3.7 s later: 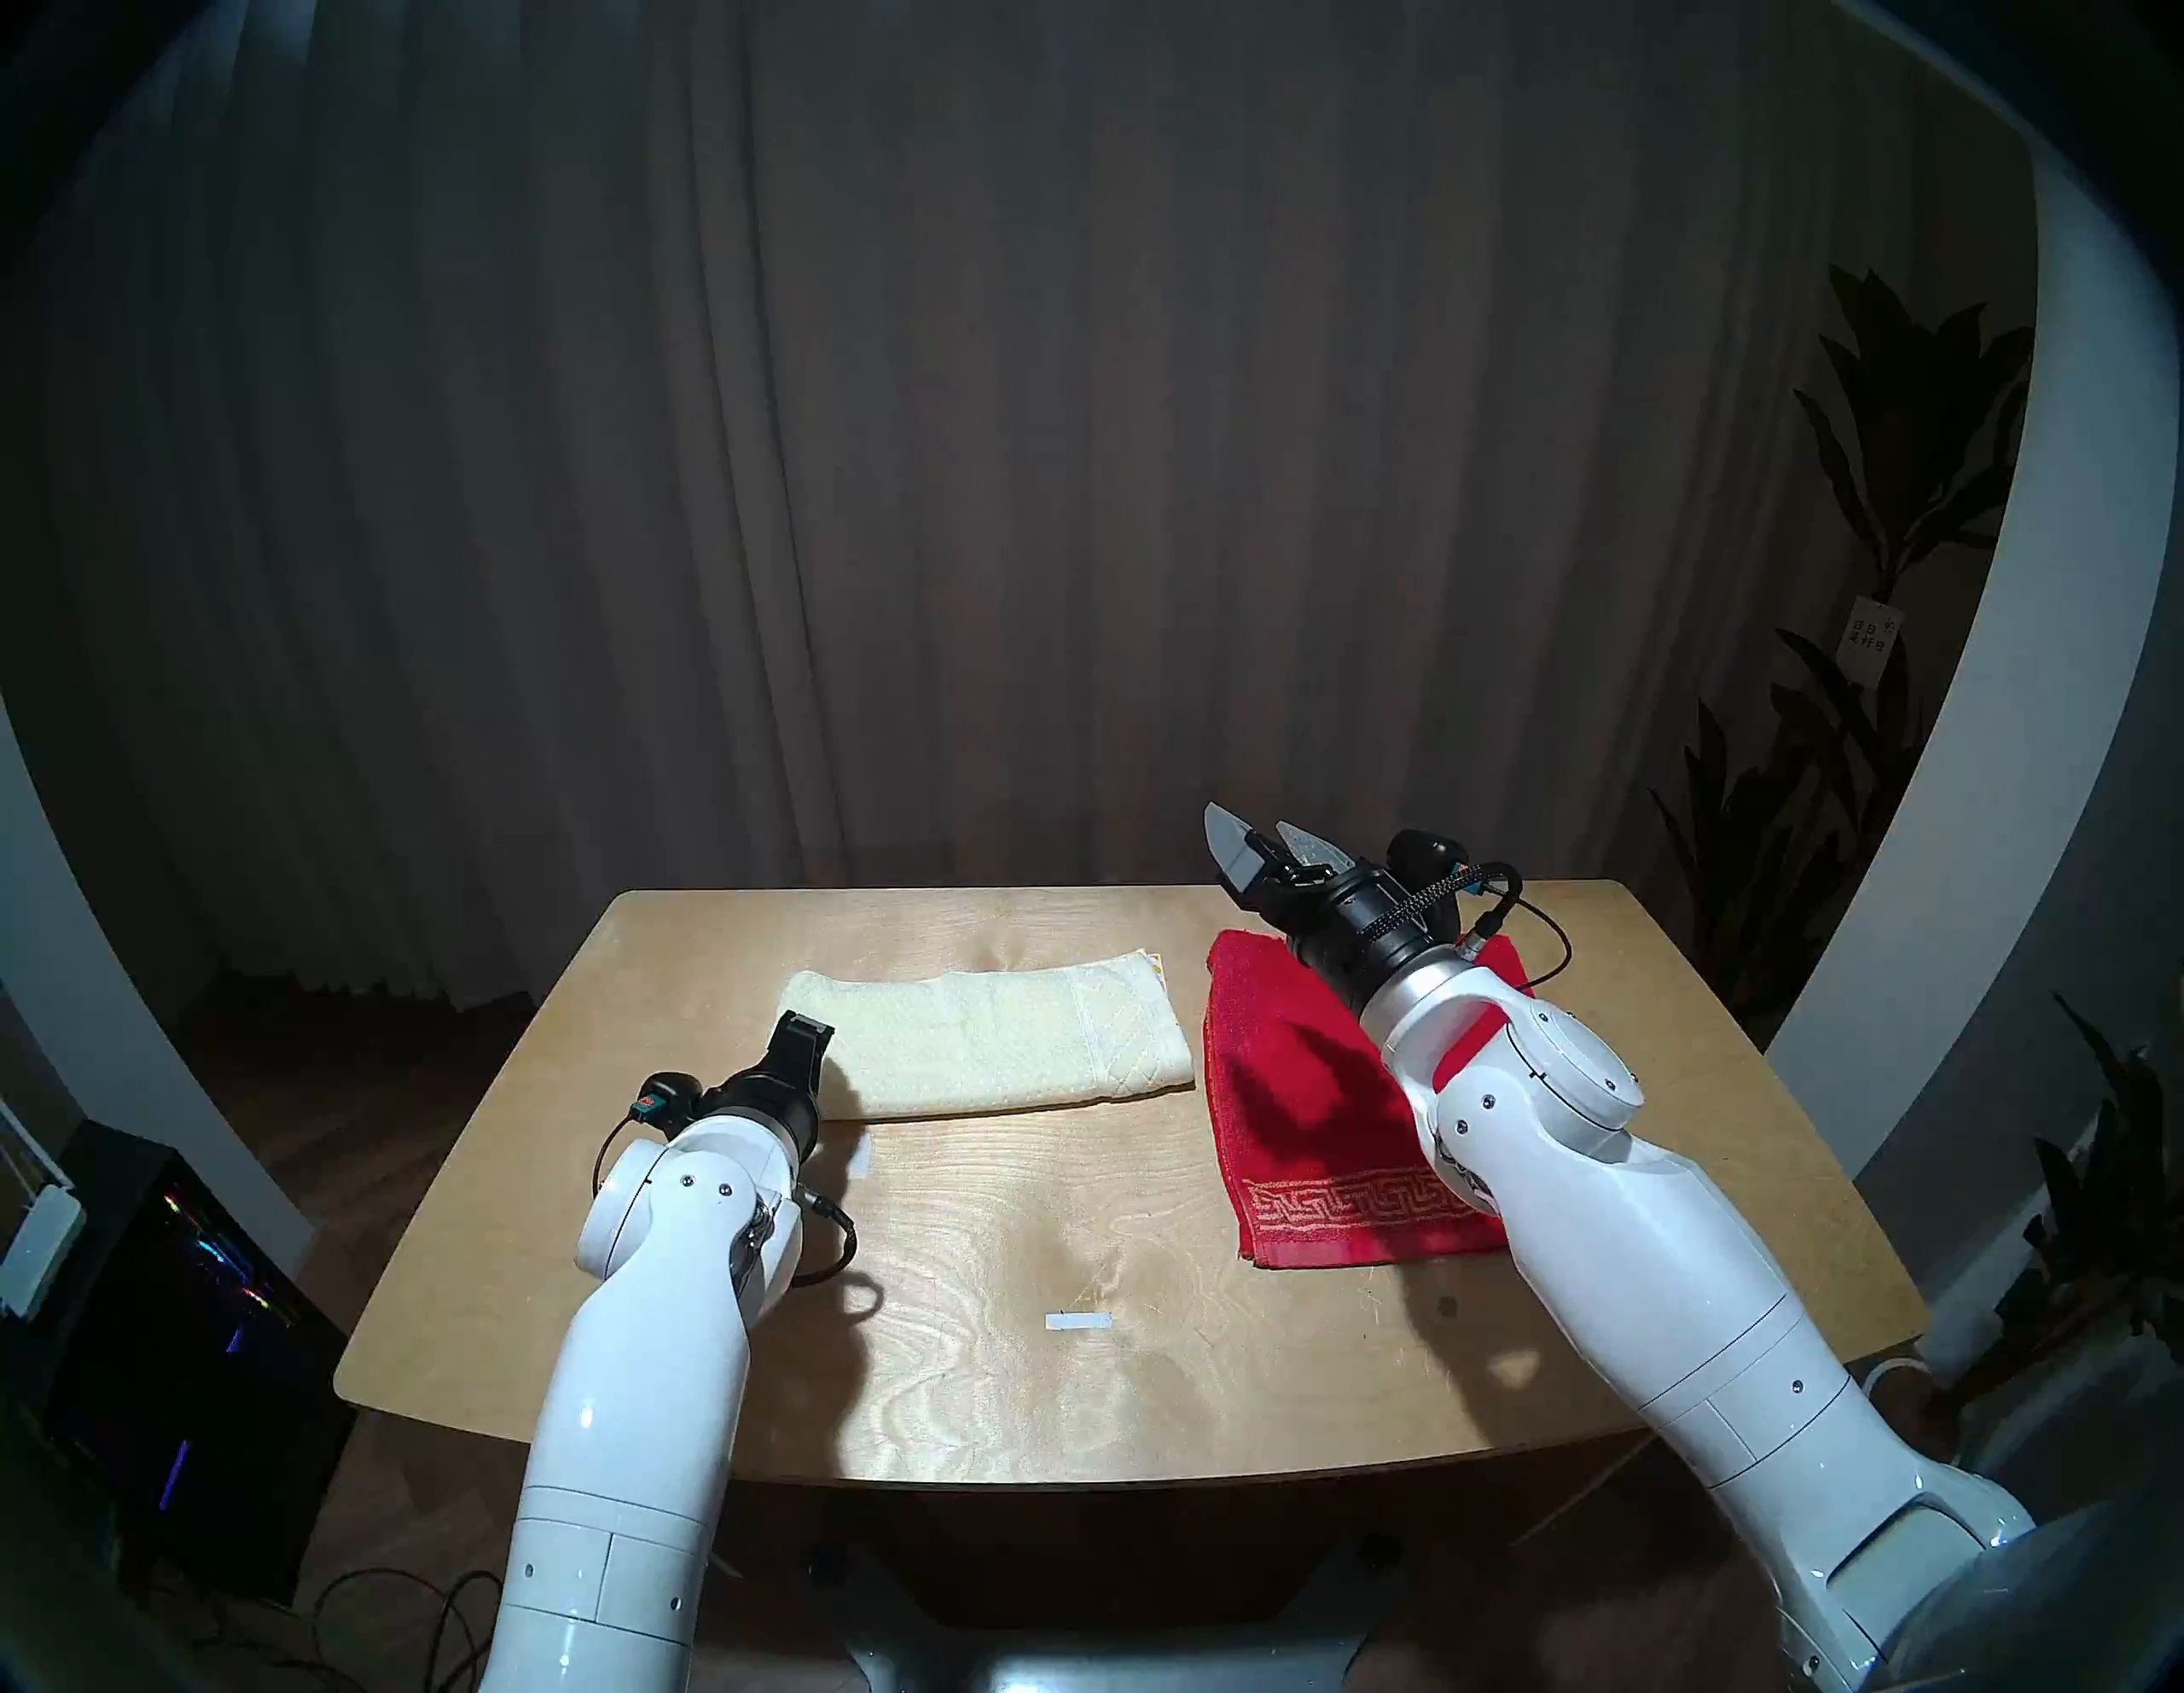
cream towel: (976, 1041) (967, 1039) (958, 1037) (949, 1034) (974, 1027) (999, 1021) (1024, 1014) (1036, 1014) (1042, 1018) stops
robot's left gripper: (781, 1111)/(815, 1031) (792, 1086)/(831, 1011) (811, 1057)/(813, 1054) (775, 1010)/(776, 1008) (786, 992)/(788, 990) (874, 958)/(876, 957) (983, 963)/(986, 961) (1056, 989)/(1059, 988) (1082, 1010)/(1084, 1010) (1082, 1029)/(1126, 1012) (1122, 1040)/(1184, 1016)
robot's right gripper: (1276, 824)/(1211, 805) (1285, 818)/(1216, 797) (1278, 815)/(1209, 794) (1276, 813)/(1208, 789) (1296, 811)/(1232, 782) (1370, 813)/(1308, 782) (1430, 819)/(1371, 786) (1445, 830)/(1389, 797) (1452, 825)/(1398, 791) stops

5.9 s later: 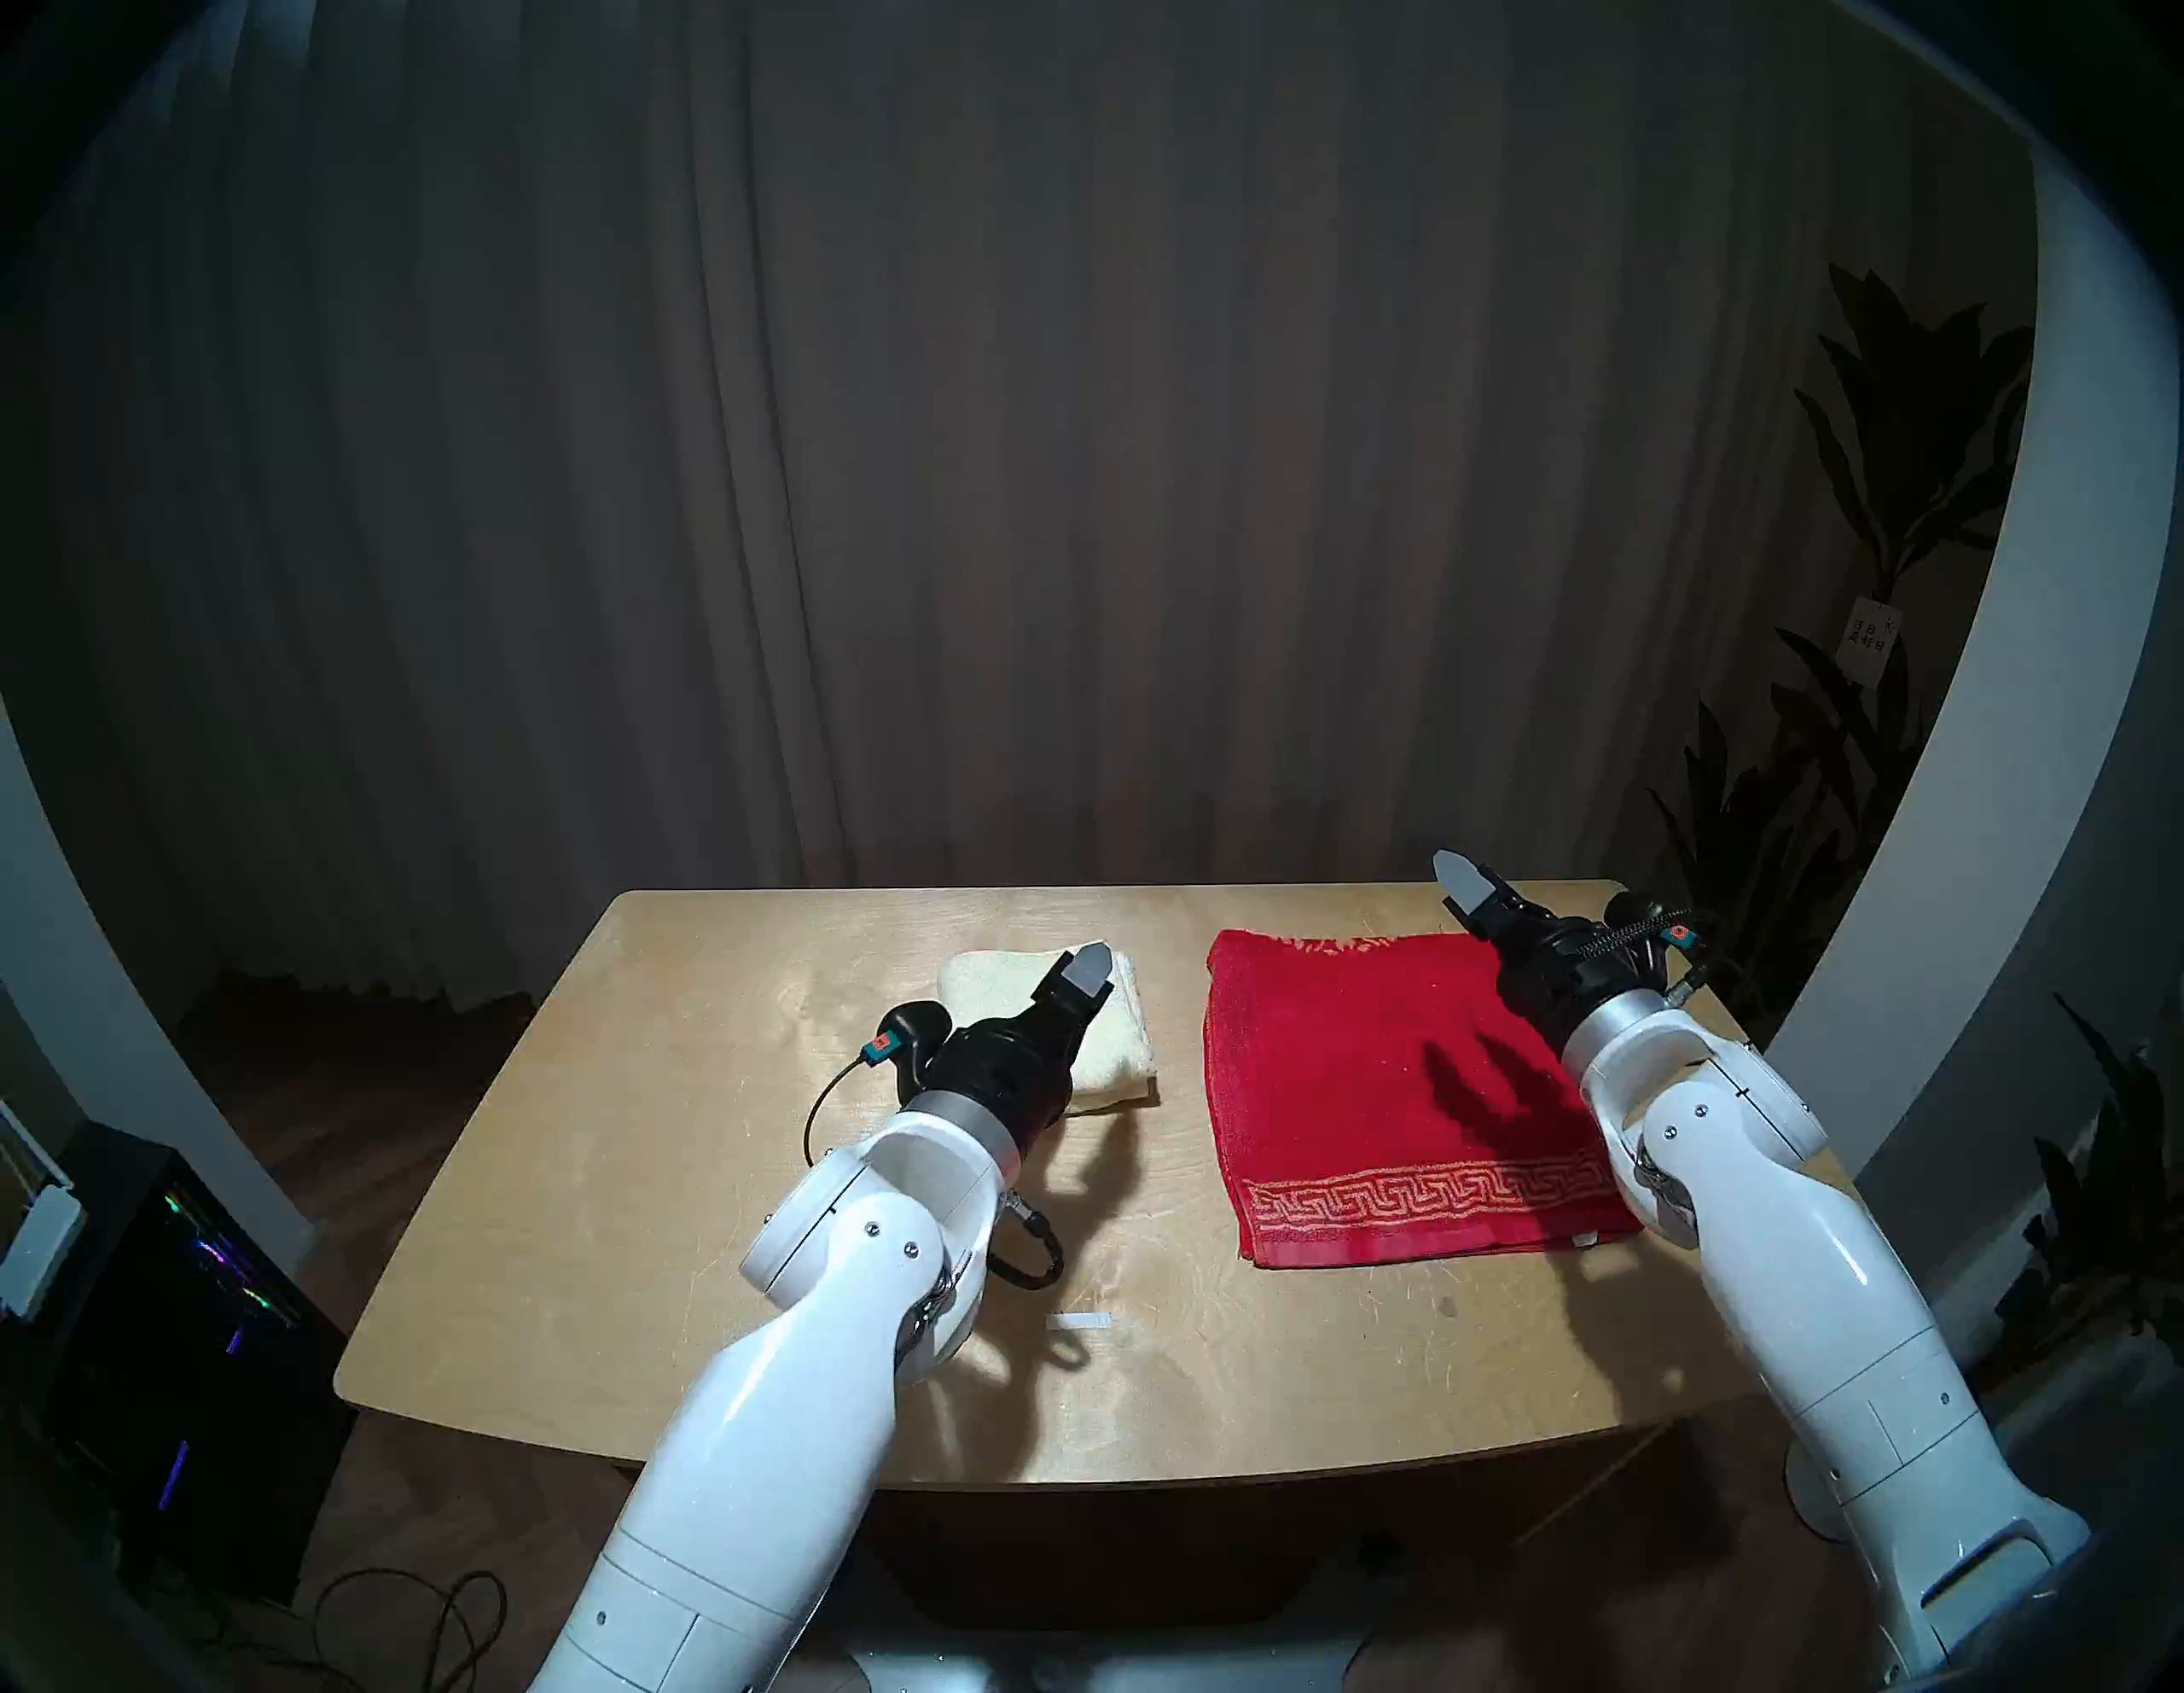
robot's left gripper: (1056, 1019)/(1106, 955) (1113, 1063)/(1147, 988) (1206, 1129)/(1233, 1044) (1216, 1181)/(1236, 1086) (1266, 1257)/(1279, 1156) (1267, 1278)/(1288, 1178) (1274, 1303)/(1313, 1206) (1287, 1282)/(1333, 1191) (1291, 1276)/(1340, 1190) (1271, 1273)/(1309, 1204) (1264, 1269)/(1300, 1201)
robot's right gripper: (1486, 899)/(1438, 854) (1550, 1010)/(1506, 951) (1590, 1127)/(1547, 1057) (1643, 1205)/(1621, 1117) (1639, 1261)/(1636, 1166) (1624, 1249)/(1619, 1158) (1632, 1236)/(1625, 1146) (1629, 1234)/(1621, 1145) (1614, 1243)/(1604, 1154) stops

